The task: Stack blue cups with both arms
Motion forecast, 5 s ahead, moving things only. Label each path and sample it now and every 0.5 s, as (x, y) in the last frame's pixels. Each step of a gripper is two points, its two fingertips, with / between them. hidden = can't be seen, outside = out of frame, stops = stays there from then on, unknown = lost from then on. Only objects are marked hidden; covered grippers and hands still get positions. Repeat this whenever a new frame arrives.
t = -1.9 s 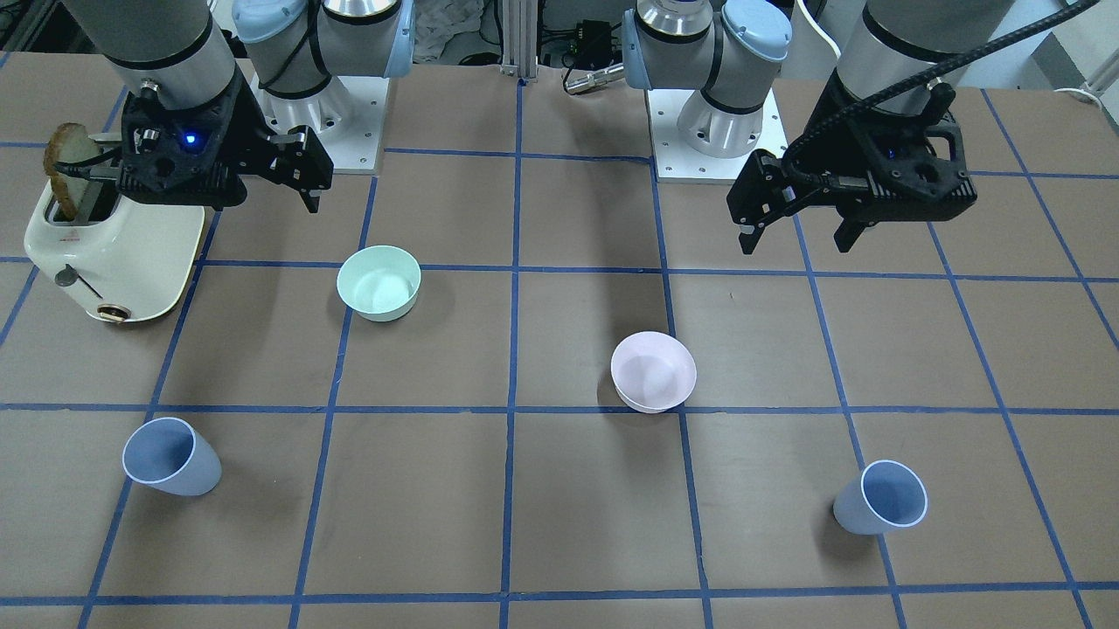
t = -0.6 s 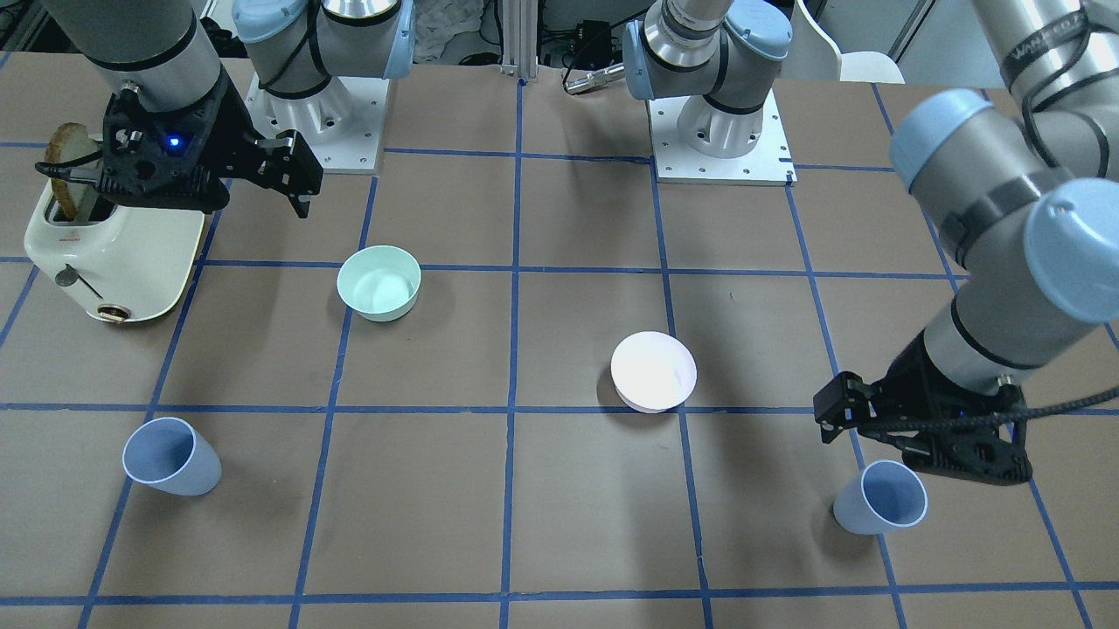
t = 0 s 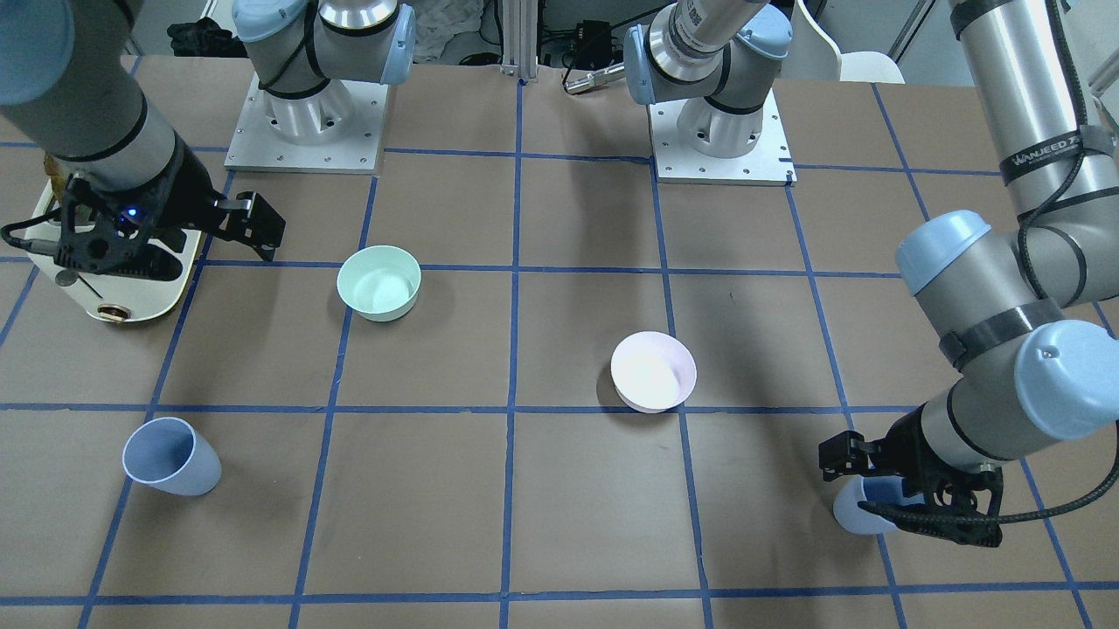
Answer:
blue cup: (879, 498) (866, 501) (853, 503) (803, 495) (648, 450) (551, 372) (524, 345) (518, 334) (513, 326) stops
blue cup: (171, 458) (171, 458) (171, 458) (171, 458) (171, 457) (171, 455) (173, 445) (176, 432) (200, 406) (280, 343) (369, 293)
robot's left gripper: (901, 489)/(828, 474) (872, 494)/(821, 483) (855, 499)/(852, 498) (781, 492)/(778, 492) (584, 427)/(580, 428) (500, 347)/(496, 347) (494, 326)/(491, 327) (487, 328)/(484, 328) (498, 326)/(475, 330) (569, 340)/(500, 348) (712, 329)/(634, 328)
robot's right gripper: (270, 251)/(188, 244) (195, 323)/(112, 323) (155, 432)/(68, 438) (153, 449)/(69, 457) (159, 453)/(87, 460) (137, 453)/(123, 455) (133, 443)/(129, 443) (136, 428)/(132, 429) (157, 403)/(153, 403) (212, 335)/(207, 336) (335, 288)/(331, 288)

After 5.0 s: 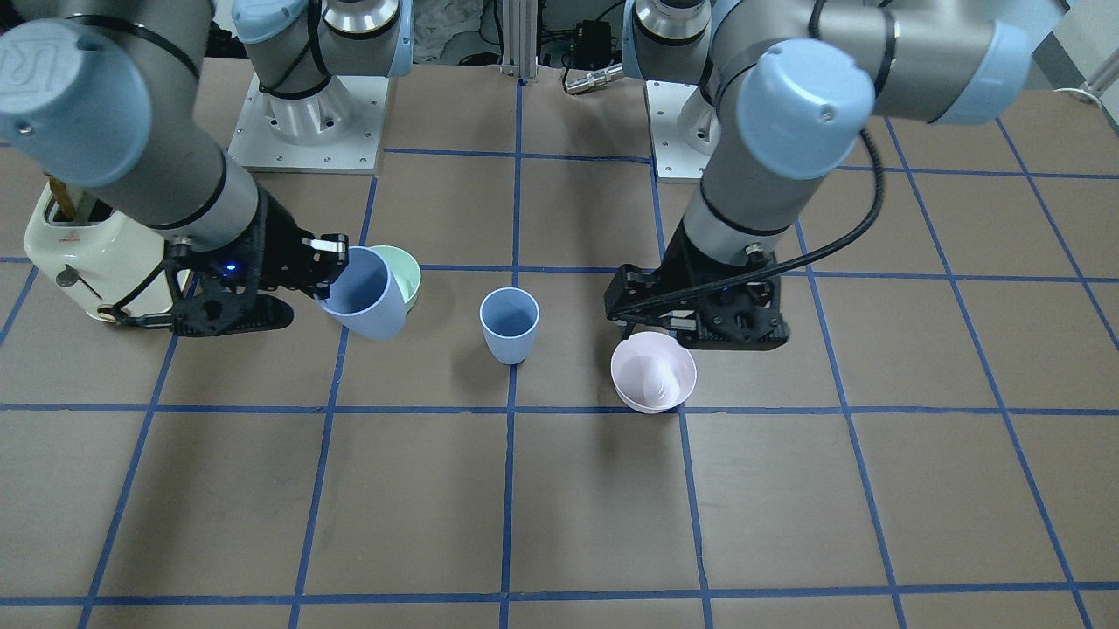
blue cup: (364, 294) (439, 286) (509, 280) (514, 293) (511, 297) stops
robot's left gripper: (703, 333)/(625, 331) (778, 258)/(693, 249) (804, 238)/(718, 233) (808, 234)/(721, 231) stops
robot's right gripper: (327, 290)/(323, 291) (433, 268)/(429, 268) (479, 271)/(475, 271) (483, 282)/(479, 282) (480, 285)/(477, 285) (482, 287)/(471, 287) (490, 287)/(434, 287) (387, 298)/(304, 295) (283, 289)/(195, 287) (278, 225)/(189, 219) (269, 216)/(178, 207)

